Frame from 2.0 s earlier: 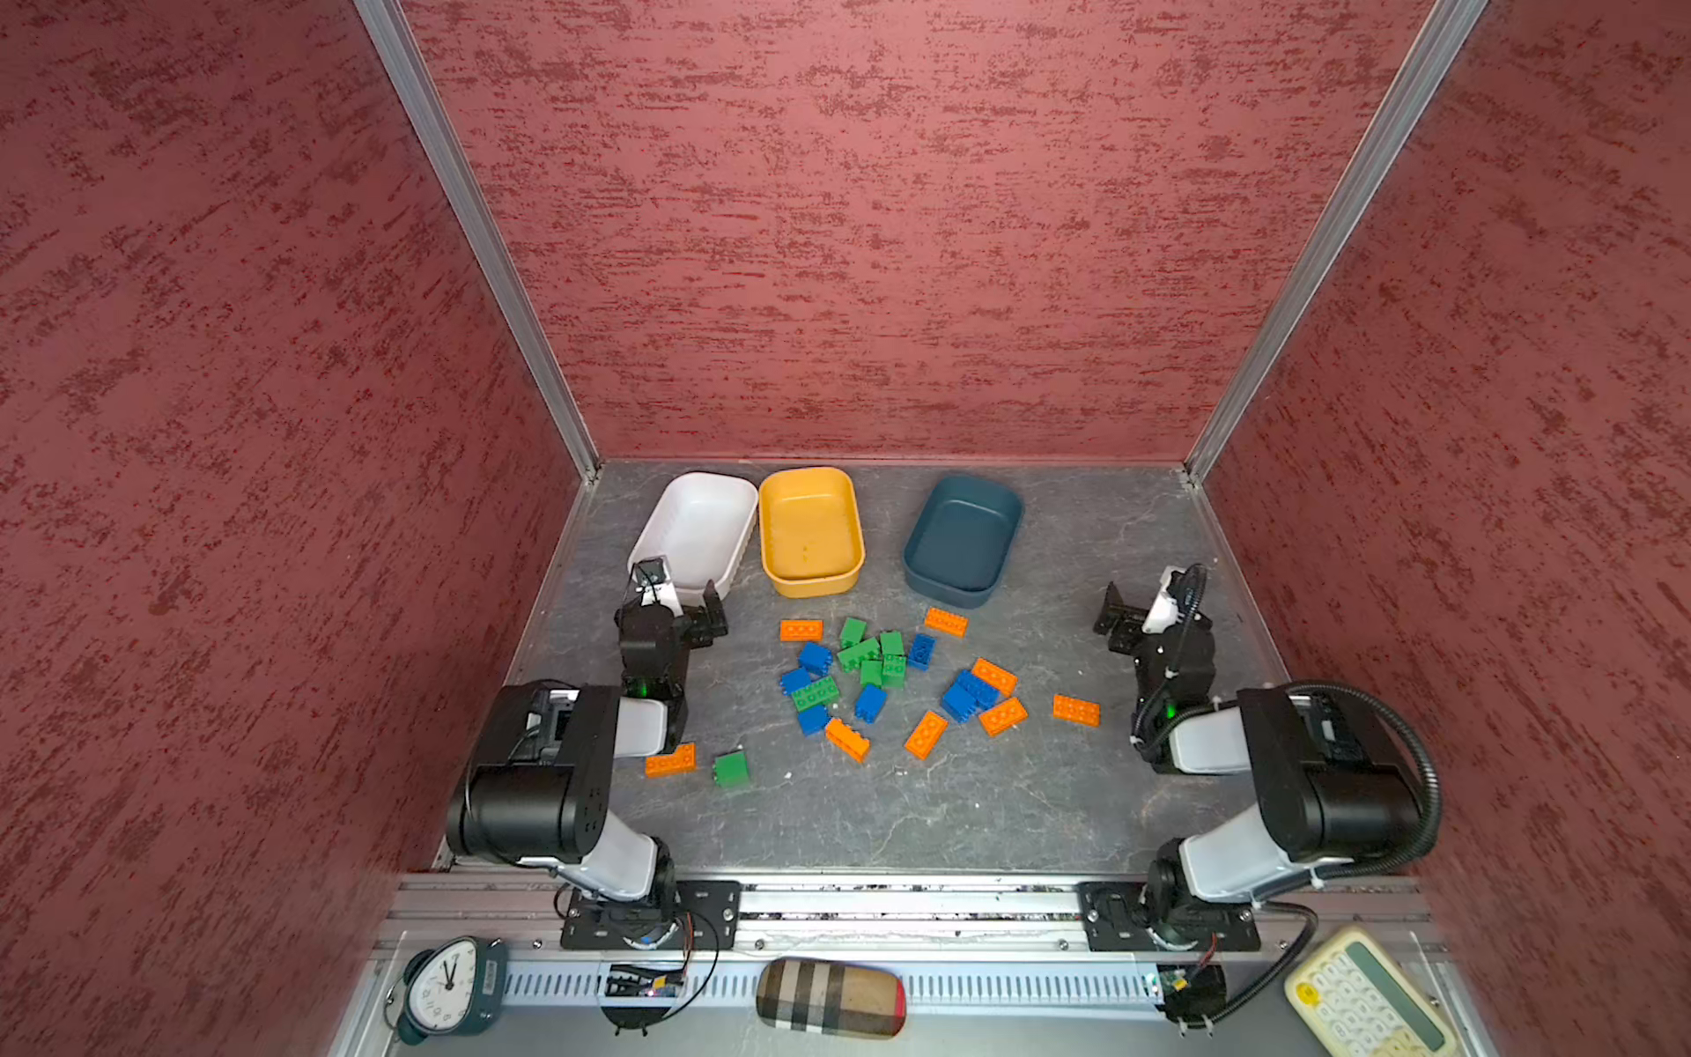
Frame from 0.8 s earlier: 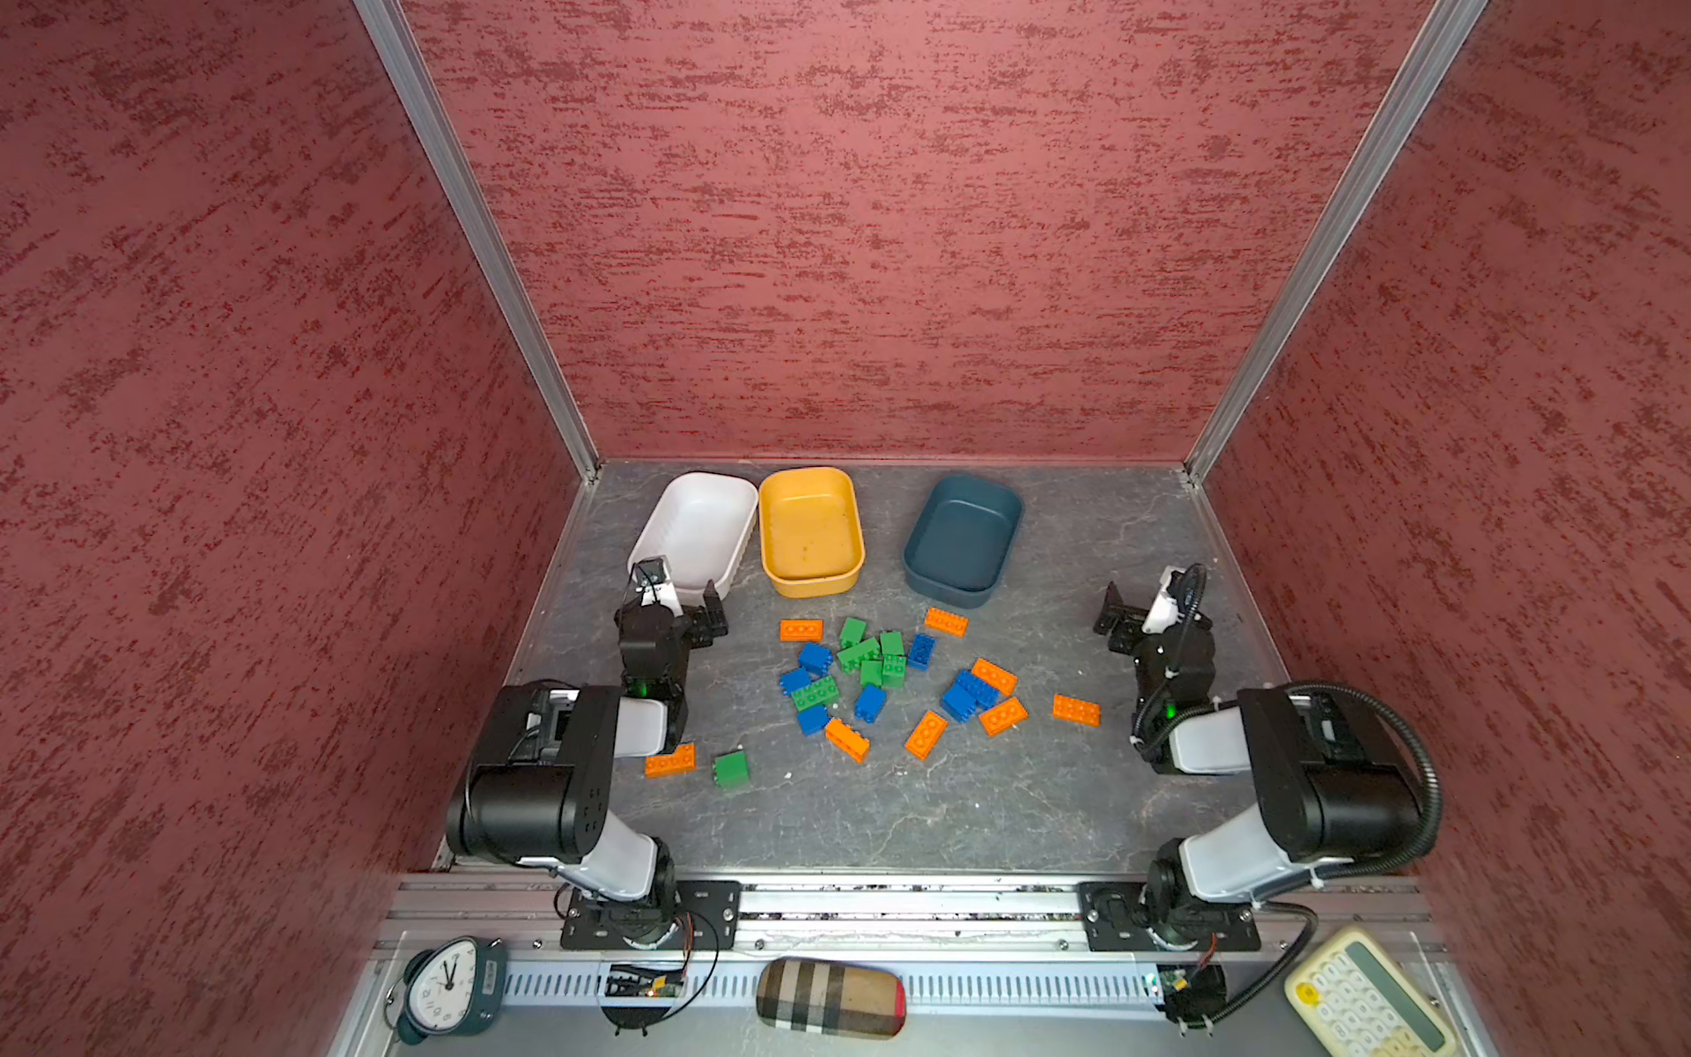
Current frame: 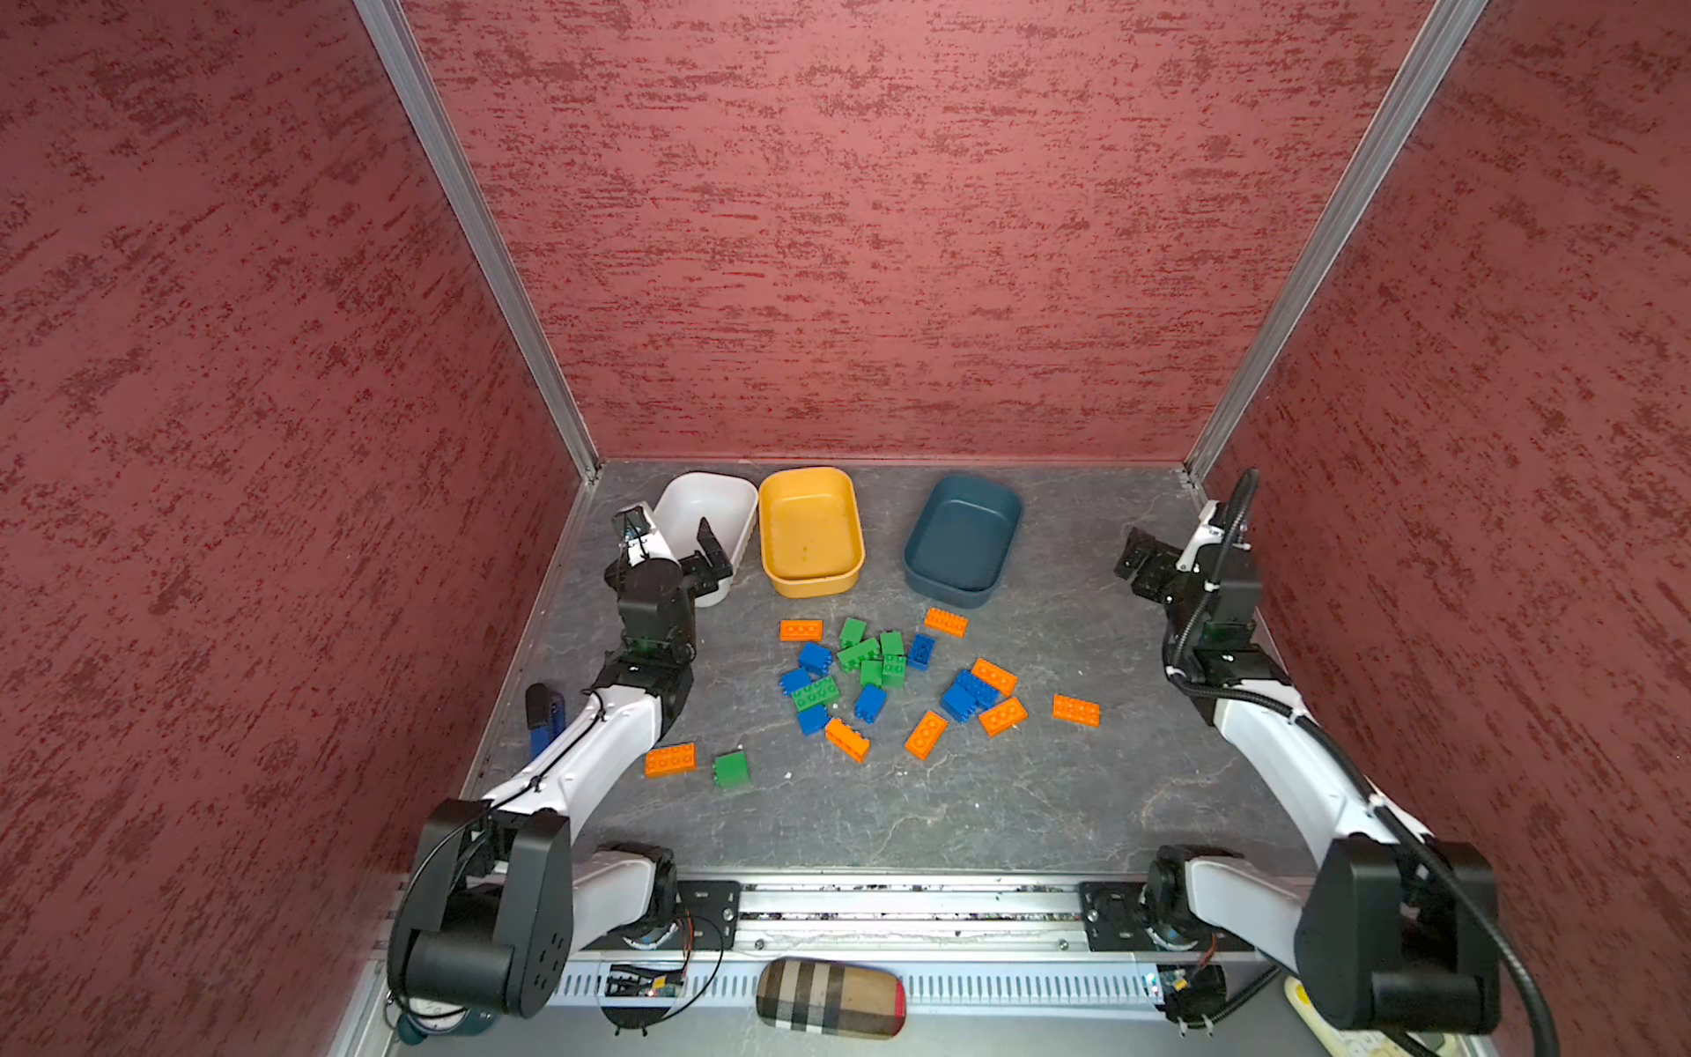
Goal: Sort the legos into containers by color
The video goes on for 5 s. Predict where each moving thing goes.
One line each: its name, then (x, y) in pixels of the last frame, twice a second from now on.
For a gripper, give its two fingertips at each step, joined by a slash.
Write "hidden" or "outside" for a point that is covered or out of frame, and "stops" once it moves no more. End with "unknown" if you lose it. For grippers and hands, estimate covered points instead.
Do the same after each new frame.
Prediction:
orange lego brick: (1075, 708) (1075, 708) (1077, 712) (1070, 693) (1001, 560) hidden (954, 547) stops
robot's left gripper: (638, 545)/(704, 523) (651, 562)/(706, 528) (653, 571)/(707, 537) (662, 563)/(715, 531) (703, 551)/(761, 522) (749, 602)/(811, 590) (778, 641)/(832, 646) (803, 652)/(837, 661) (798, 654)/(823, 661) (813, 551)/(840, 553) (819, 517)/(843, 516)
robot's right gripper: (1132, 532)/(1196, 556) (1058, 682)/(1117, 714) (1046, 715)/(1103, 731) (1056, 709)/(1099, 720) (978, 550)/(1014, 557) (941, 519)/(977, 521) (943, 512)/(999, 513) (970, 504)/(1029, 510) (970, 489)/(1028, 497) (967, 493)/(1024, 500) (972, 511)/(1027, 521)

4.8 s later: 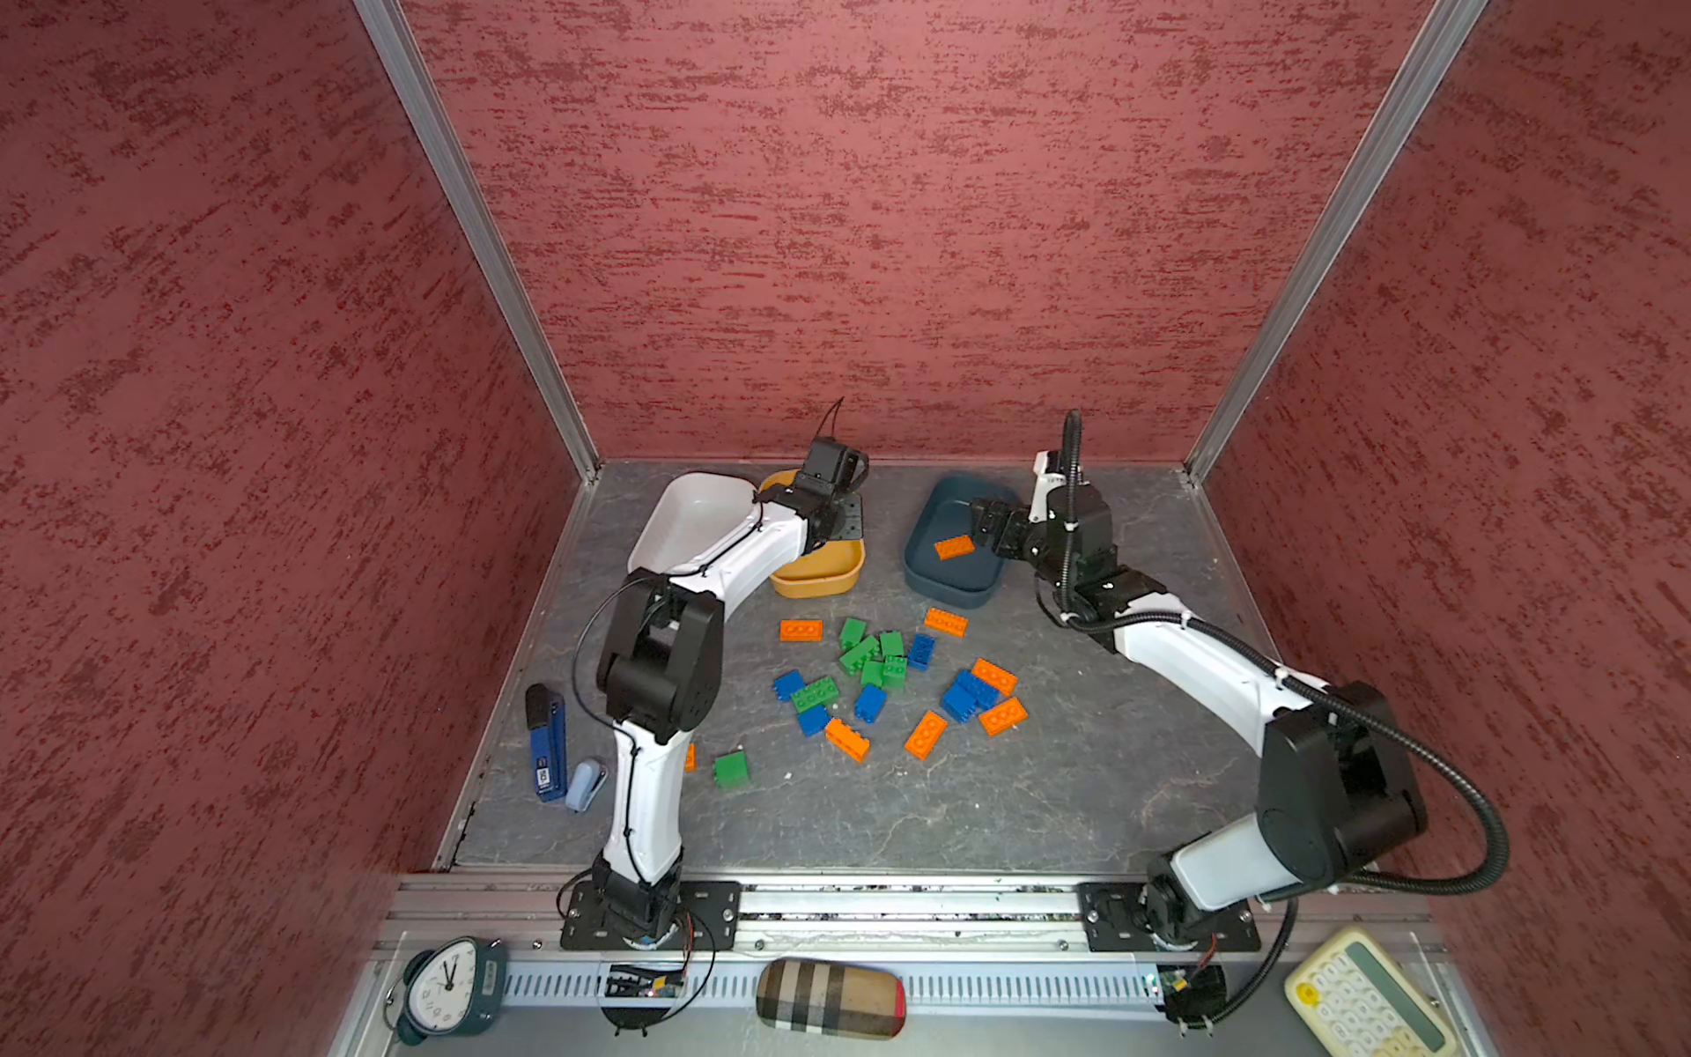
robot's left gripper: (825, 517)/(849, 516) (799, 505)/(845, 503) (743, 578)/(810, 566) (697, 749)/(767, 727) (708, 788)/(762, 766) (726, 782)/(761, 768) (741, 736)/(770, 725) (692, 583)/(717, 568) (671, 539)/(693, 526) (679, 530)/(725, 509) (712, 524)/(763, 499)
robot's right gripper: (972, 502)/(1027, 512) (972, 532)/(1027, 543) (958, 524)/(1011, 534) (960, 515)/(1012, 525) (961, 514)/(1012, 527) (962, 514)/(1013, 528) (960, 515)/(1010, 529) (933, 549)/(987, 551) (928, 604)/(984, 596) (963, 645)/(1022, 645) (981, 655)/(1041, 670)

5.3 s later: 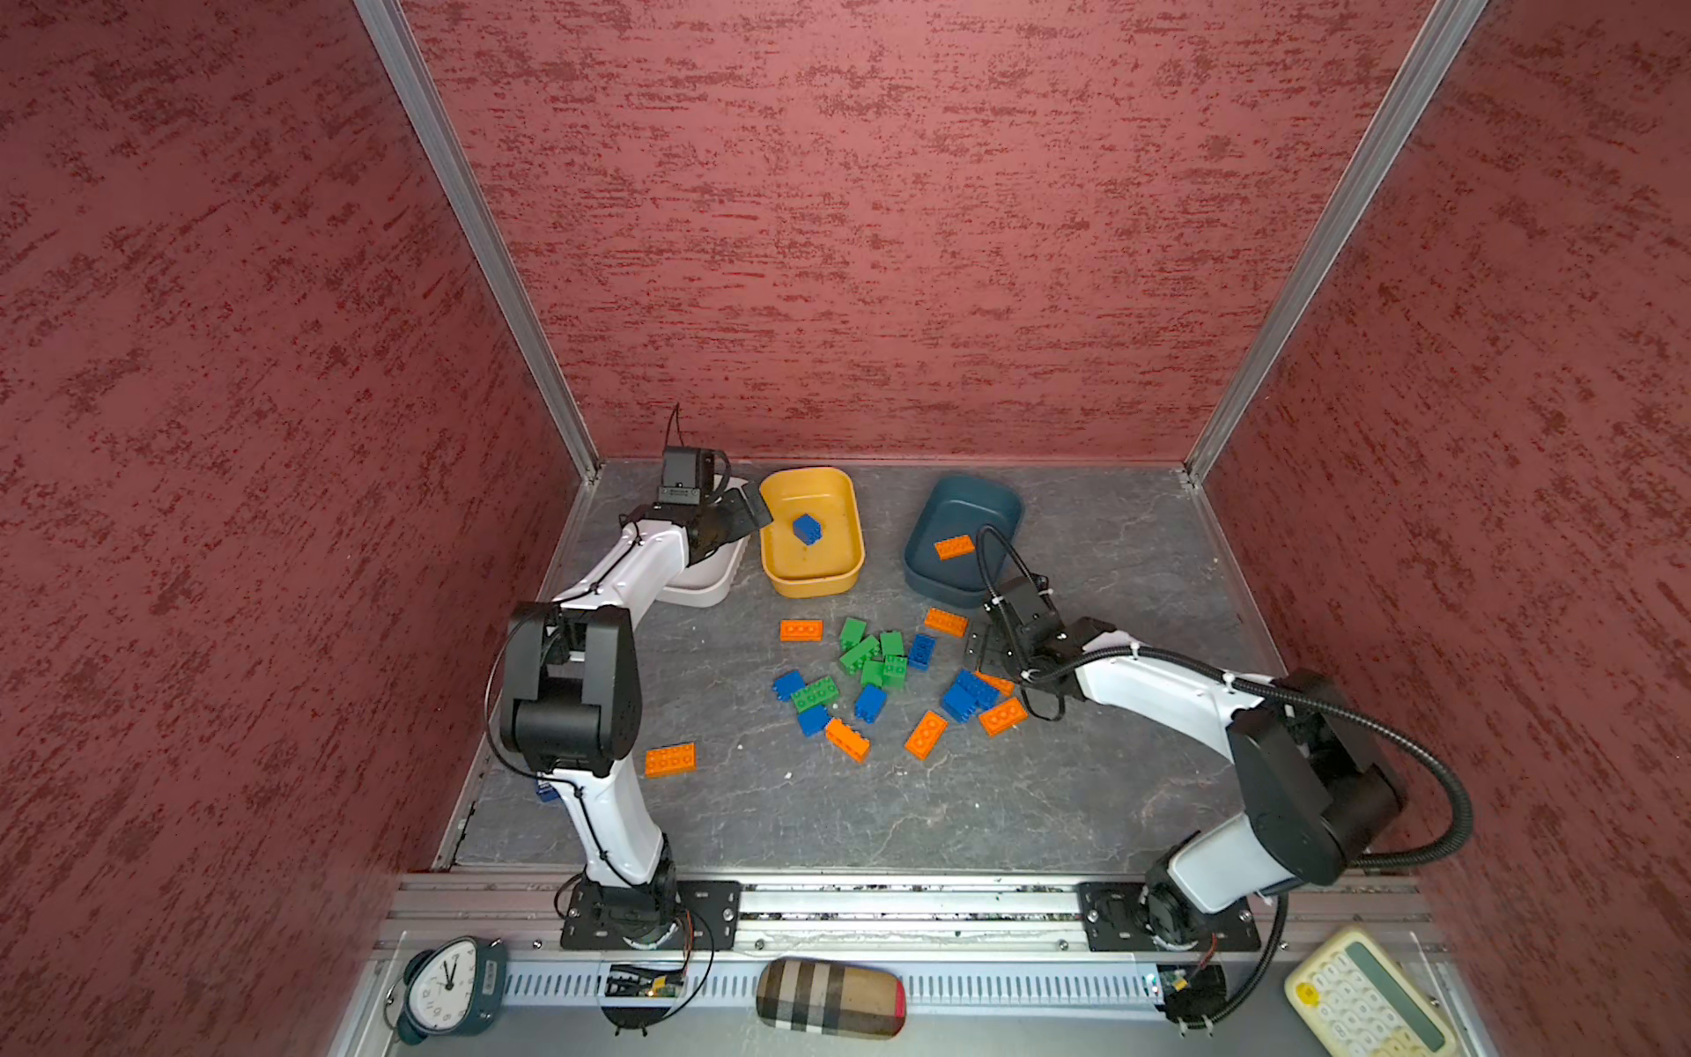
orange lego brick: (993, 676) hidden hidden hidden hidden hidden hidden (948, 521) stops
robot's left gripper: (715, 533)/(765, 507) (715, 537)/(766, 511) (720, 544)/(770, 517) (722, 544)/(773, 517) (754, 554)/(809, 535) (779, 558)/(835, 547) (811, 563)/(868, 563) (869, 588)/(921, 606) stops
robot's right gripper: (972, 650)/(1032, 666) (976, 671)/(1031, 687) (991, 682)/(1033, 693) (987, 662)/(1030, 665) (953, 534)/(991, 533) (937, 521)/(977, 516) (962, 551)/(1017, 543) (995, 690)/(1051, 690) (981, 726)/(1034, 718) (975, 722)/(1030, 721) (1005, 728)/(1048, 731)

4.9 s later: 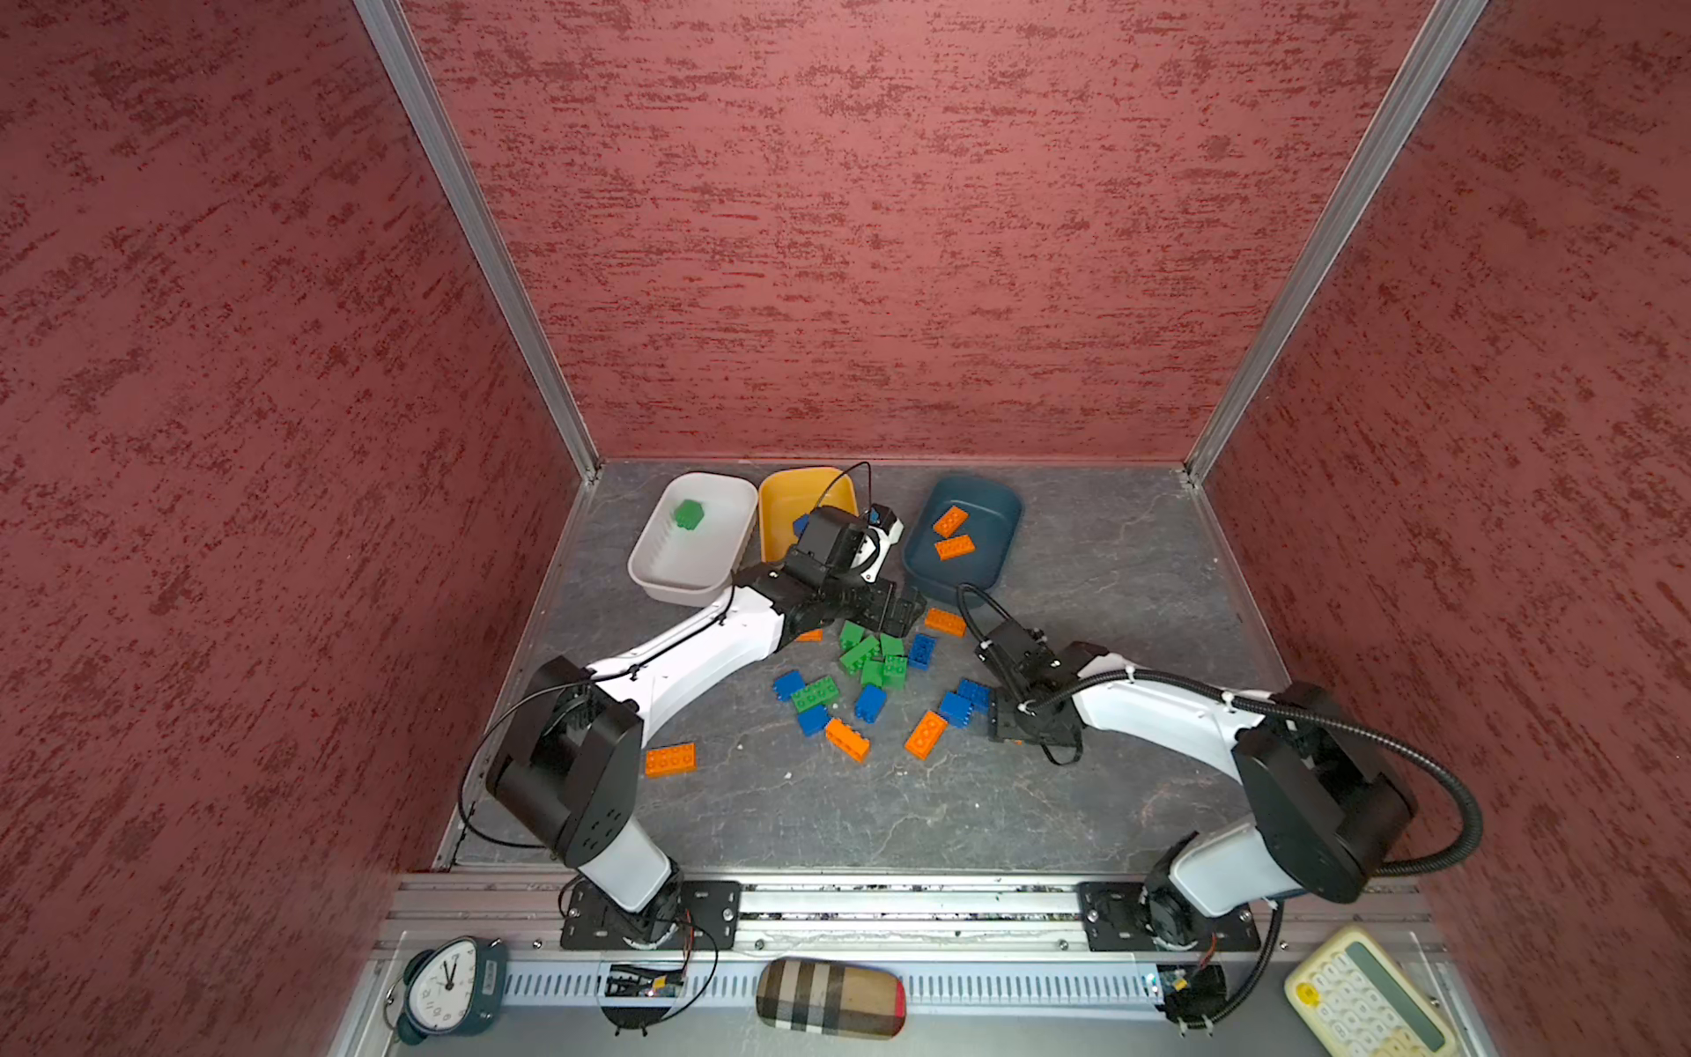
robot's left gripper: (870, 585)/(924, 607) (873, 587)/(926, 609) (880, 592)/(931, 615) (883, 587)/(935, 608) (848, 587)/(907, 599) (857, 626)/(917, 641) (878, 657)/(916, 669) (892, 665)/(911, 672) (852, 597)/(872, 599) (716, 526)/(737, 522) (687, 521)/(705, 515)
robot's right gripper: (1000, 727)/(1049, 730) (1014, 725)/(1044, 731) (1022, 703)/(1043, 706) (981, 555)/(999, 555) (979, 503)/(1001, 500) (957, 509)/(1009, 502) (1024, 544)/(1087, 560) (1038, 536)/(1102, 555) (974, 566)/(1034, 570) (946, 575)/(1005, 575) (941, 582)/(1000, 577)

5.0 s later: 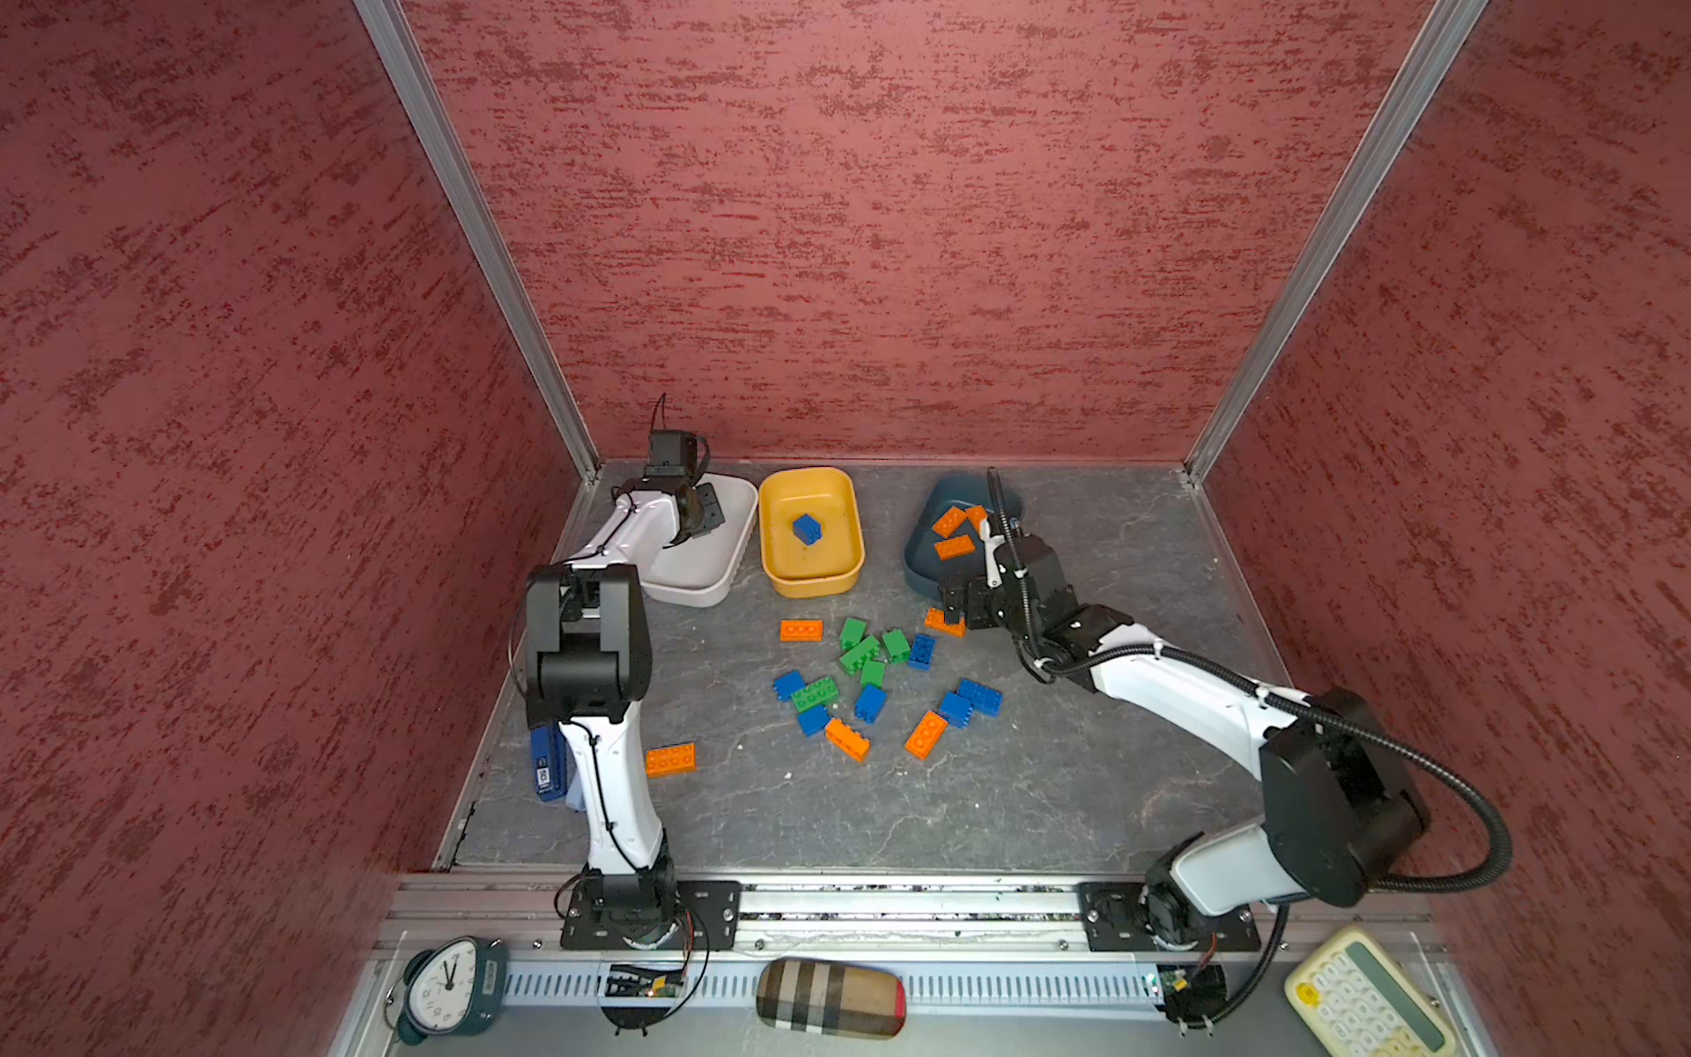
blue lego brick: (869, 703) (869, 703) (869, 703) hidden hidden (877, 626) (838, 572) (814, 552) (814, 552) hidden hidden
robot's left gripper: (686, 521)/(706, 514) (693, 519)/(749, 501) (710, 544)/(768, 525) (697, 553)/(753, 528) (698, 554)/(755, 529) (717, 545)/(777, 527) (702, 550)/(763, 529) (709, 546)/(771, 528) (743, 547)/(805, 536) (796, 585)/(858, 582) (825, 618)/(865, 618)
robot's right gripper: (938, 586)/(997, 579) (909, 642)/(959, 624) (862, 710)/(899, 675) (853, 715)/(876, 683) (862, 704)/(878, 683) (868, 624)/(888, 609) (831, 554)/(850, 544) (808, 542)/(844, 522) (859, 567)/(910, 552) (899, 587)/(953, 587) (914, 599)/(967, 601)

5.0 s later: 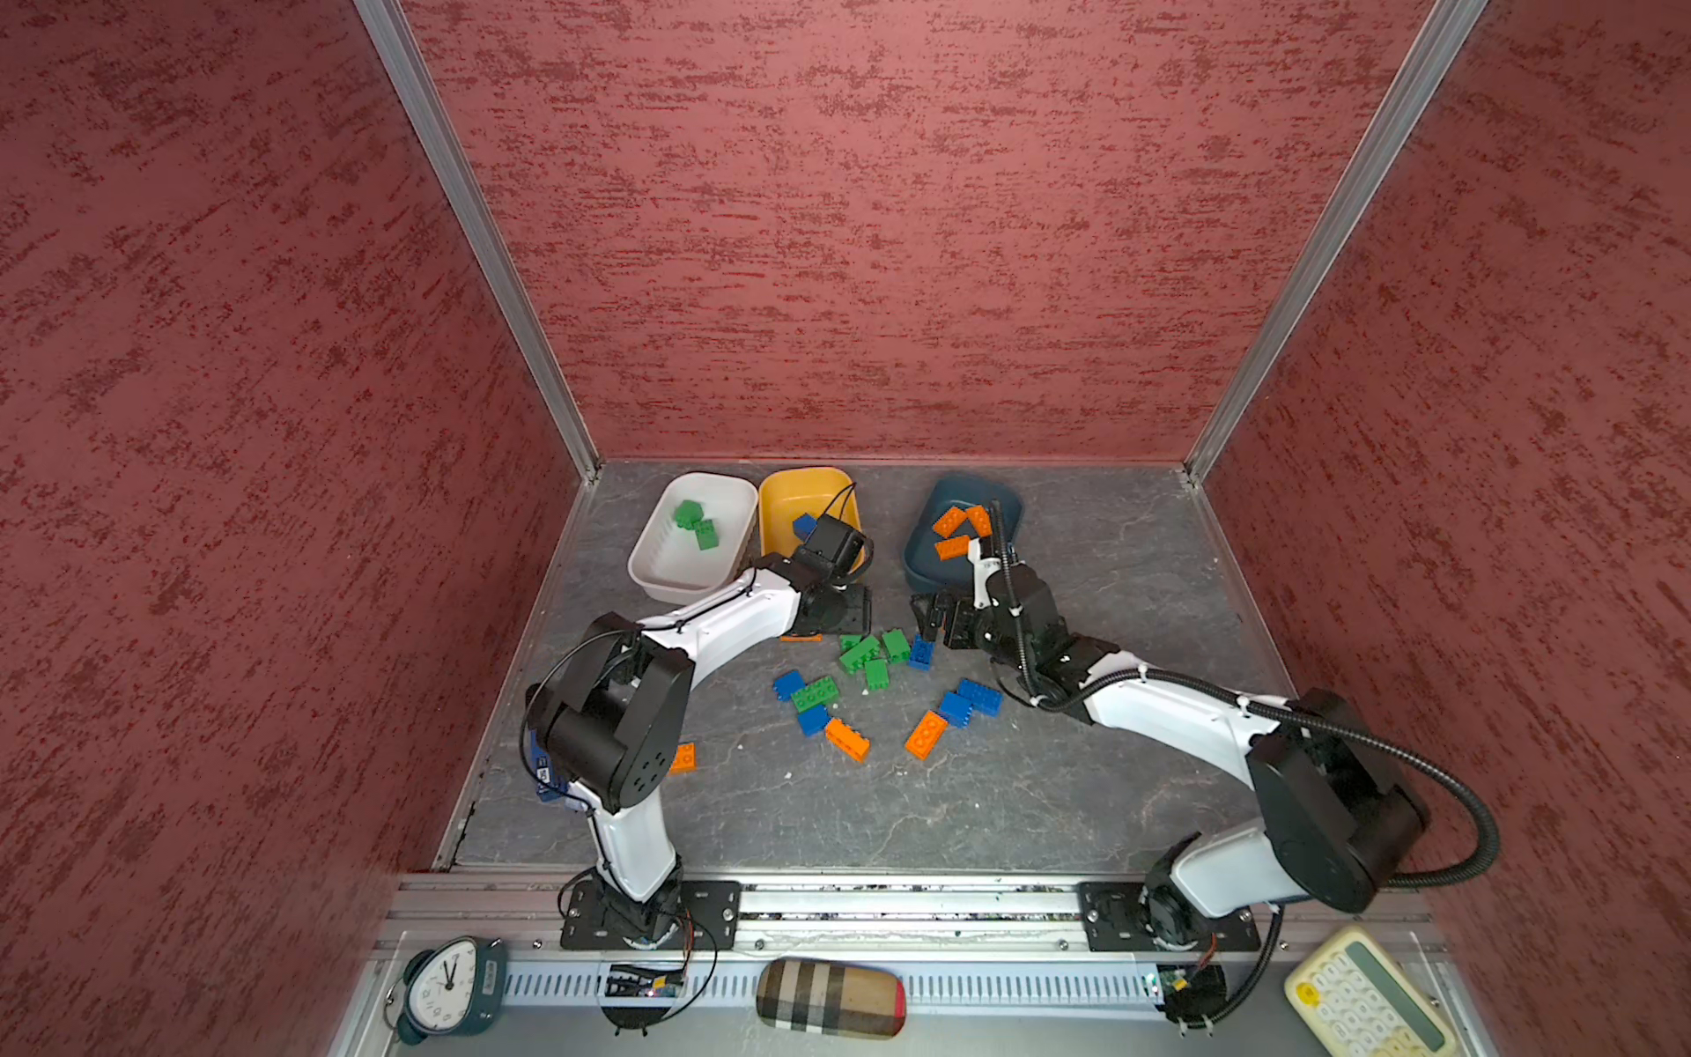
robot's left gripper: (825, 618)/(865, 618) (844, 620)/(872, 622) (846, 637)/(866, 639) (835, 607)/(855, 607) (744, 555)/(763, 548) (685, 544)/(703, 536) (672, 550)/(727, 526) (695, 576)/(758, 558) (659, 726)/(711, 673) (659, 808)/(686, 740) (673, 813)/(690, 754)
robot's right gripper: (914, 599)/(967, 601) (909, 598)/(960, 600) (906, 597)/(957, 598) (883, 595)/(932, 591) (881, 589)/(929, 586) (901, 583)/(953, 587) (921, 603)/(970, 612) (904, 598)/(951, 600) stops

